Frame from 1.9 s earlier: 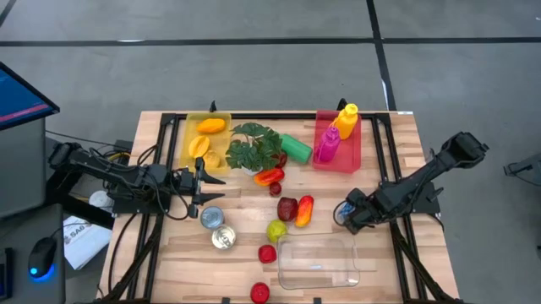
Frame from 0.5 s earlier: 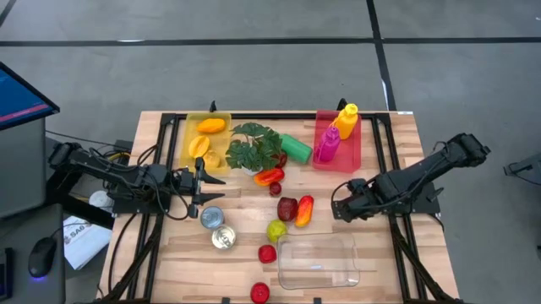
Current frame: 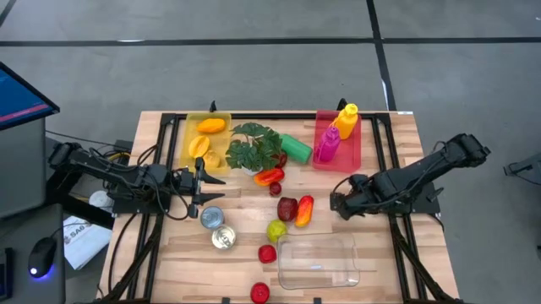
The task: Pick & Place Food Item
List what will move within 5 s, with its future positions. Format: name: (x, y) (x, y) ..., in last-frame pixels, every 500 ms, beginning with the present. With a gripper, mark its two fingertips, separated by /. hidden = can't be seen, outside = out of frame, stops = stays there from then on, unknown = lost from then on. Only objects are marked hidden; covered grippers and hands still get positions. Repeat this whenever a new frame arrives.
robot's right gripper: (340, 207)/(358, 209) (340, 202)/(359, 205) (339, 203)/(358, 206) (335, 208)/(353, 208) (338, 207)/(354, 207) (343, 206)/(350, 206) (344, 207)/(350, 207) (342, 208)/(349, 207) (323, 216)/(329, 215) (314, 231)/(321, 230) (314, 245)/(321, 244)

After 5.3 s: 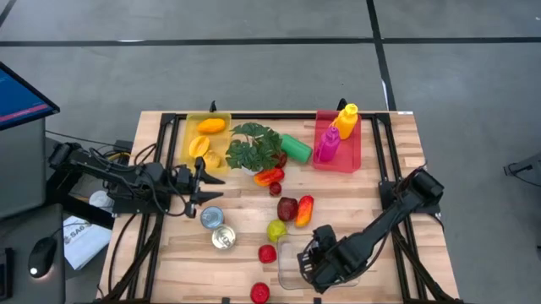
robot's right gripper: (315, 253)/(321, 251) (312, 249)/(318, 248) (315, 251)/(321, 249) (323, 248)/(329, 247) (331, 250)/(337, 249) (326, 251)/(339, 249) (314, 254)/(330, 250) (313, 253)/(329, 249) (308, 258)/(323, 252) (308, 258)/(323, 252) (286, 259)/(297, 252)

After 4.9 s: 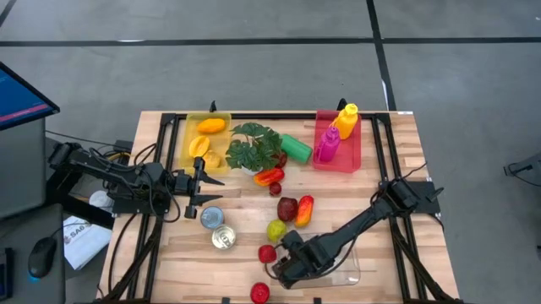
blue tin can: hidden hidden hidden hidden (332, 252) (336, 257) (344, 264) (347, 266) hidden hidden hidden
clear plastic container: (318, 261) (318, 261) (318, 261) (318, 261) (318, 261) (322, 268) (331, 273) (335, 274) (335, 273) (337, 266) (336, 268)
robot's right gripper: (286, 263)/(299, 254) (291, 249)/(291, 249) (301, 246)/(301, 246) (311, 247)/(311, 247) (313, 256)/(313, 256) (338, 286)/(338, 286) outside (358, 277)/(358, 277) (347, 252)/(347, 252) (332, 246)/(332, 246) (301, 267)/(301, 267)

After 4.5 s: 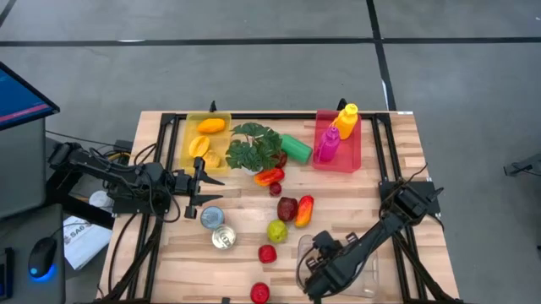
robot's right gripper: (332, 246)/(332, 246) (301, 267)/(301, 267) (297, 268)/(297, 268) (301, 267)/(301, 267) (308, 247)/(308, 247) (316, 215)/(316, 215) (322, 213)/(322, 213) (326, 196)/(326, 196) (330, 189)/(330, 189) (331, 163)/(331, 163) (323, 173)/(323, 173)

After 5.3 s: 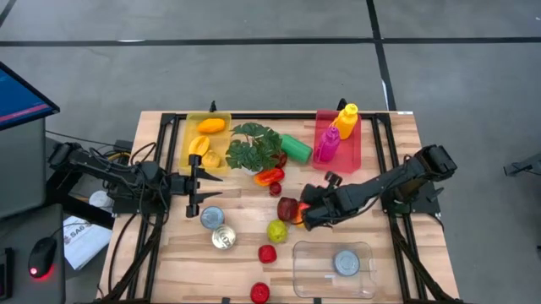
robot's left gripper: (223, 181)/(223, 192) (223, 181)/(222, 192) (223, 181)/(223, 192) (223, 182)/(223, 193) (223, 182)/(223, 193) (224, 182)/(223, 192) (238, 192)/(237, 201) (248, 195)/(247, 204) (260, 199)/(259, 209) (260, 198)/(257, 218) (266, 202)/(262, 225)
robot's right gripper: (312, 192)/(312, 192) (302, 215)/(302, 215) (298, 202)/(298, 202) (297, 193)/(297, 193) (306, 197)/(306, 197) (309, 203)/(309, 203) (311, 206)/(311, 206) (315, 208)/(315, 208) stops

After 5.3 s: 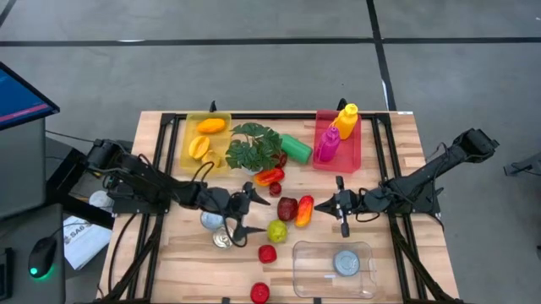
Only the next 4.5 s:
yellow-green round fruit: (277, 231) (277, 230) (277, 230) (272, 228) (269, 226) (268, 224) (258, 212) (229, 182) (214, 167) hidden
robot's left gripper: (270, 206)/(266, 230) (280, 215)/(277, 239) (278, 220)/(278, 242) (275, 215)/(275, 237) (271, 214)/(271, 236) (271, 218)/(271, 235) (263, 200)/(265, 219) (221, 175)/(232, 188) (197, 159)/(212, 168) (203, 141)/(218, 149)

